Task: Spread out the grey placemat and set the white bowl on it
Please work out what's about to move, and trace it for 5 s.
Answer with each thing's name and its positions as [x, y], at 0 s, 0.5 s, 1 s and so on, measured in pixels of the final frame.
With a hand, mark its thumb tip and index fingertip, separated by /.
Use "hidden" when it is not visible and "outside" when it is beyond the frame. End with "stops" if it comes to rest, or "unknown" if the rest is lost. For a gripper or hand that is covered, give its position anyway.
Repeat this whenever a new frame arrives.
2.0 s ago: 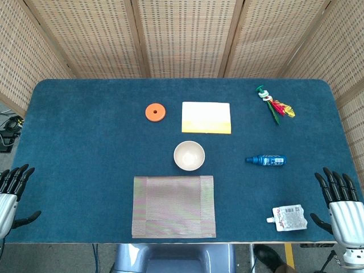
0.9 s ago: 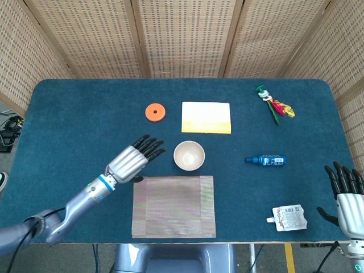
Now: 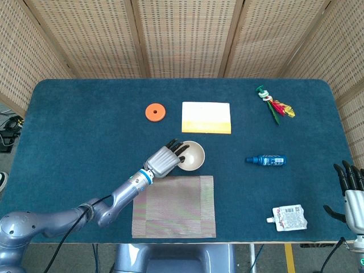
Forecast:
white bowl: [189, 156] [182, 155] [137, 130] [94, 129] [79, 142] stops
left robot hand: [172, 168]/[184, 160] [169, 163]/[177, 154] [120, 147]/[126, 136] [84, 142]/[85, 127] [73, 151]/[71, 114] [105, 185]/[112, 168] [126, 216]/[134, 210] [131, 231]/[141, 225] [129, 234]/[138, 228] [131, 235]/[141, 230] [134, 234]/[142, 230]
right robot hand: [324, 206]/[334, 164] [323, 207]/[334, 165] [317, 212]/[324, 169] [312, 213]/[318, 171] [312, 213]/[317, 171] [313, 213]/[319, 171] [315, 212]/[321, 170] [316, 211]/[324, 169] stops

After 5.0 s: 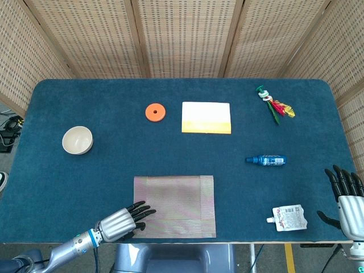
grey placemat: [174, 207] [174, 207] [175, 206] [176, 205] [174, 205] [173, 181] [170, 179] stops
left robot hand: [134, 234]/[142, 230] [136, 233]/[141, 231] [138, 231]/[140, 230] [146, 218]/[148, 217] [155, 171]/[158, 169] [131, 136]/[133, 133] [121, 131]/[122, 127] [98, 141]/[96, 102] [53, 170]/[42, 127] [50, 182]/[41, 139] [53, 183]/[45, 139]
right robot hand: [317, 211]/[325, 169] [317, 211]/[325, 169] [317, 211]/[325, 169] [316, 212]/[324, 169] [315, 212]/[323, 170] [314, 212]/[321, 169] [313, 212]/[320, 169] [301, 215]/[301, 175] [263, 231]/[242, 198] [235, 229]/[209, 205] [230, 225]/[204, 202]

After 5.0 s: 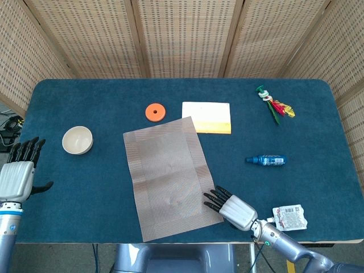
grey placemat: [171, 179] [171, 179] [171, 179] [171, 179] [180, 193] [192, 189] [196, 173] [200, 165] stops
left robot hand: [53, 183]/[45, 139] [52, 182]/[44, 139] [53, 181]/[45, 139] [53, 182]/[46, 139] [54, 183]/[47, 140] [56, 184]/[49, 141] [55, 182]/[49, 139] [59, 182]/[55, 140] [68, 182]/[67, 141] [102, 188]/[117, 156] [121, 186]/[139, 163]
right robot hand: [230, 225]/[204, 202] [227, 223]/[201, 202] [221, 221]/[195, 200] [216, 220]/[197, 204] [217, 226]/[208, 219] [230, 207]/[227, 201] [226, 165]/[208, 155] [219, 135]/[208, 121] [261, 140]/[245, 113] [296, 191]/[300, 150] [294, 198]/[299, 157]

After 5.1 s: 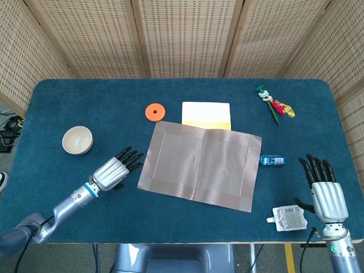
grey placemat: [200, 165] [200, 165] [201, 165] [202, 165] [202, 165] [200, 166] [187, 174] [172, 181] [168, 183] [165, 184] [165, 184]
left robot hand: [123, 185]/[142, 164] [137, 184]/[158, 164] [145, 182]/[164, 165] [145, 182]/[164, 165] [145, 182]/[160, 169] [141, 186]/[156, 173] [129, 199]/[143, 186] [115, 211]/[128, 198] [111, 214]/[125, 201] [109, 215]/[121, 202] [100, 203]/[118, 172]
right robot hand: [294, 198]/[299, 158] [296, 198]/[302, 158] [294, 199]/[299, 159] [293, 200]/[298, 160] [292, 201]/[297, 160] [292, 201]/[297, 160] [292, 202]/[296, 161] [291, 203]/[295, 162] stops

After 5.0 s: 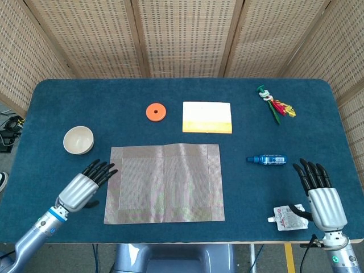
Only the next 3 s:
white bowl: [78, 140] [78, 140] [78, 139] [90, 138] [131, 155] [162, 177] [163, 179]
left robot hand: [99, 202]/[118, 170] [77, 170]/[83, 145] [72, 158]/[73, 146] [84, 154]/[85, 151] [121, 169]/[123, 166] [149, 188]/[154, 182] [151, 192]/[160, 181]
right robot hand: [289, 205]/[293, 164] [288, 205]/[292, 164] [289, 205]/[292, 164] [291, 204]/[294, 163] [293, 203]/[298, 161] [295, 201]/[301, 160] [295, 201]/[301, 160]

